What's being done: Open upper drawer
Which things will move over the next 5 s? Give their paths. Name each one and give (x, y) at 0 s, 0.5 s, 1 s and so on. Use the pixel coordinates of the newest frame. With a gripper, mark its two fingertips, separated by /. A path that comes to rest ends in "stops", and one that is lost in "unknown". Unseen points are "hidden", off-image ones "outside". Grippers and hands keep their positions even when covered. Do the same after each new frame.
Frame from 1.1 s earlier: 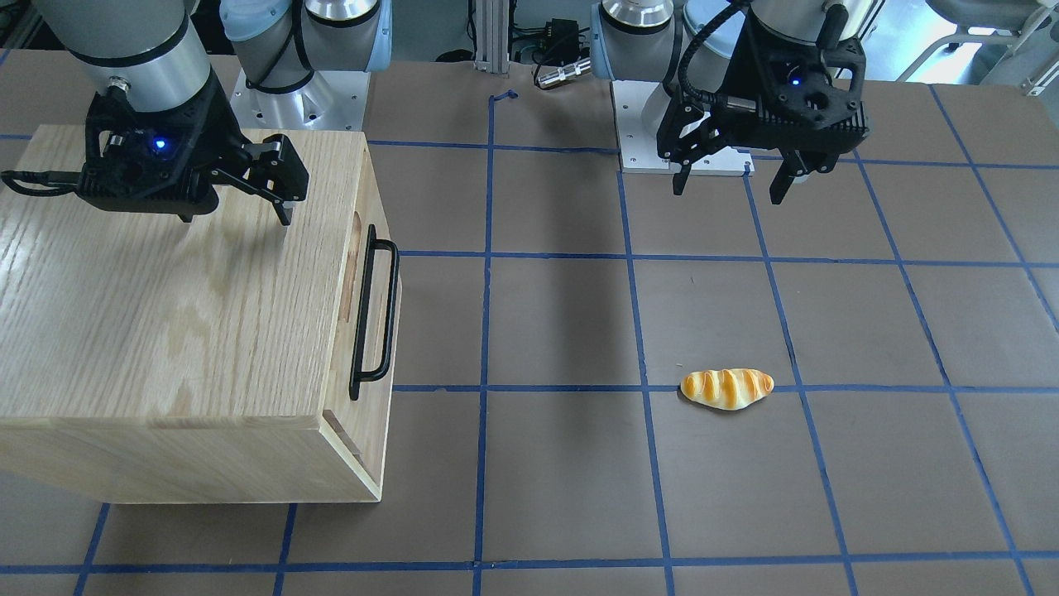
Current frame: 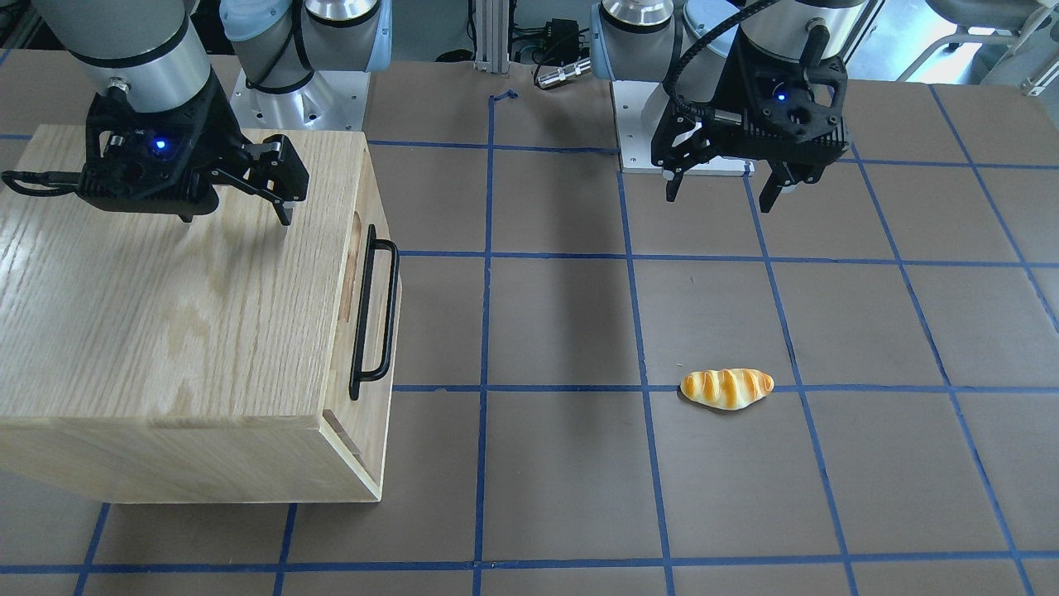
wooden upper drawer with black handle: (243, 306) (243, 306) (243, 306) (243, 306) (243, 306) (243, 306) (246, 306) (252, 306) (283, 306) (327, 306) (372, 306)
robot's left gripper: (758, 207)/(674, 197) (760, 213)/(675, 205) (721, 248)/(642, 250) (572, 292)/(496, 292) (469, 305)/(393, 301) (443, 312)/(369, 307) (448, 312)/(376, 307) (457, 317)/(385, 311) (492, 321)/(420, 316) (552, 319)/(481, 314) (602, 312)/(532, 311)

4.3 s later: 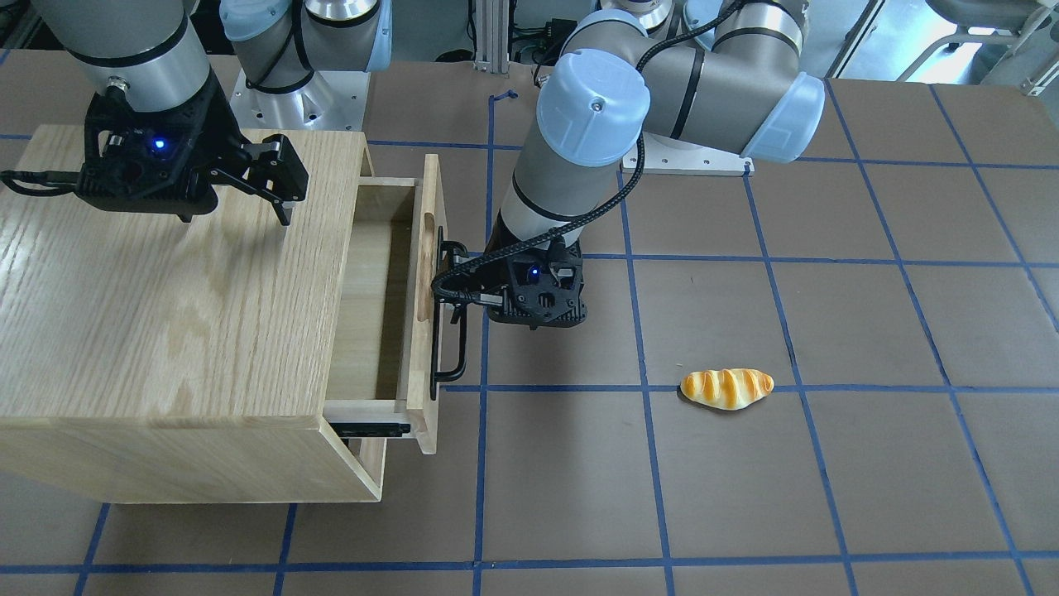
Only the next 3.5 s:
wooden upper drawer with black handle: (313, 306) (357, 306) (402, 306) (441, 306) (465, 306) stops
robot's left gripper: (531, 322)/(459, 317) (591, 313)/(520, 312) (620, 313)/(551, 313) (648, 310)/(580, 312) (670, 309)/(603, 313) (703, 279)/(632, 281) (789, 212)/(708, 211) (797, 199)/(714, 197)

